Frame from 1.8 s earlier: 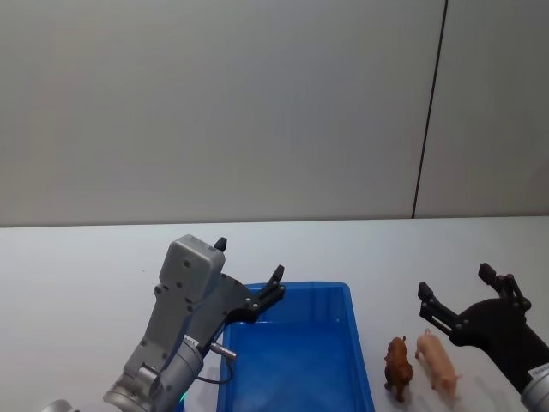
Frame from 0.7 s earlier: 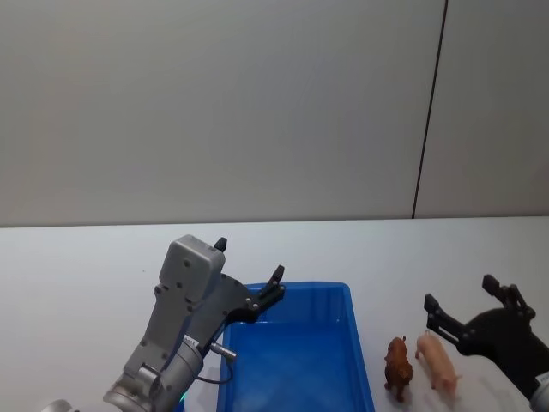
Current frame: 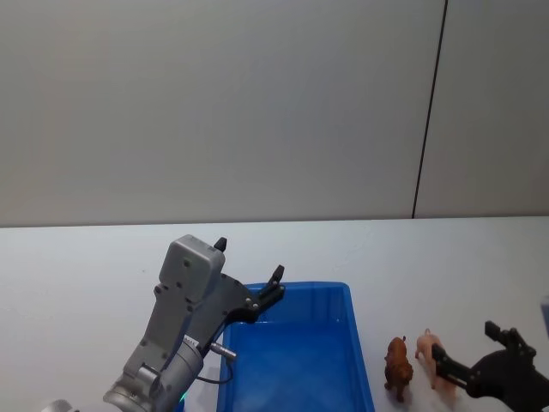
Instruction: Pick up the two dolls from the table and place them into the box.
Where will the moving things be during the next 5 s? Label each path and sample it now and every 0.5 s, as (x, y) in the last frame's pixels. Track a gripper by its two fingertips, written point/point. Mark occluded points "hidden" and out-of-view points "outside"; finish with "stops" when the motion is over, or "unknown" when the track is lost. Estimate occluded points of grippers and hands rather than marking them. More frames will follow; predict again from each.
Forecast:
pink toy pig: (437, 362) (437, 362) (437, 362) (434, 356) (424, 324) (413, 292) (395, 274) (349, 314) (312, 347) (309, 350) (308, 352)
robot's right gripper: (434, 351)/(484, 328) (425, 371)/(473, 348) (420, 383)/(467, 360) (420, 382)/(456, 366) (429, 369)/(446, 361) (427, 325)/(444, 316) (385, 275)/(402, 264) (326, 283)/(341, 271) (299, 306)/(330, 281) (325, 297)/(368, 268) (362, 312)/(407, 286)

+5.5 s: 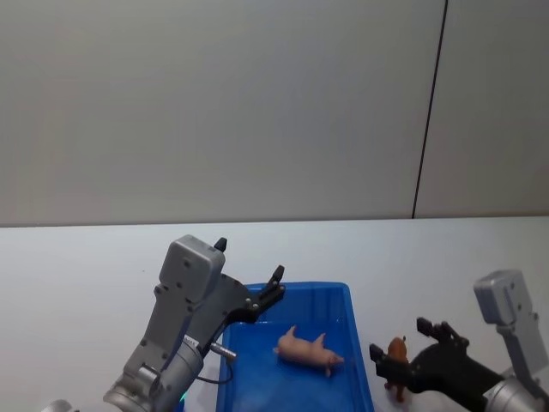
pink toy pig: (308, 352) (308, 352) (308, 352) (308, 352) (308, 352) (308, 352) (298, 350) (289, 351) stops
brown toy lion: (398, 367) (398, 367) (399, 367) (396, 357) (387, 316) (377, 266) (340, 321) (325, 369) stops
robot's left gripper: (223, 241)/(278, 269) (223, 241)/(278, 269) (223, 241)/(278, 269) (223, 241)/(278, 269) (223, 241)/(278, 269) (223, 241)/(278, 269) (223, 241)/(278, 269) (223, 241)/(278, 269) (223, 241)/(278, 269) (219, 243)/(274, 271) (181, 267)/(237, 293)
robot's right gripper: (372, 351)/(417, 324) (379, 370)/(423, 344) (381, 371)/(421, 348) (382, 363)/(403, 351) (385, 331)/(405, 320) (364, 273)/(385, 261) (322, 278)/(346, 262) (310, 296)/(352, 266) (357, 296)/(401, 268) (382, 301)/(427, 273) (389, 302)/(435, 275)

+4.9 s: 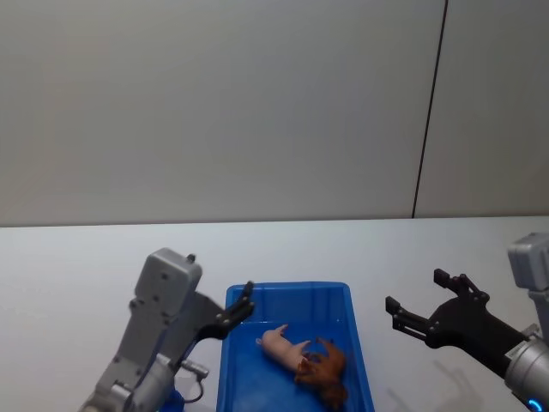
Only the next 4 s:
blue toy duck: (166, 399) (166, 399) (166, 399) (166, 399) (166, 399) (167, 400) (168, 387) (194, 334) (254, 351)
robot's left gripper: (189, 260)/(245, 286) (154, 299)/(211, 321) (139, 335)/(195, 355) (132, 365)/(187, 383) (140, 380)/(194, 398) (152, 390)/(192, 402) (159, 383)/(183, 391) (186, 322)/(205, 329) (253, 282)/(283, 298)

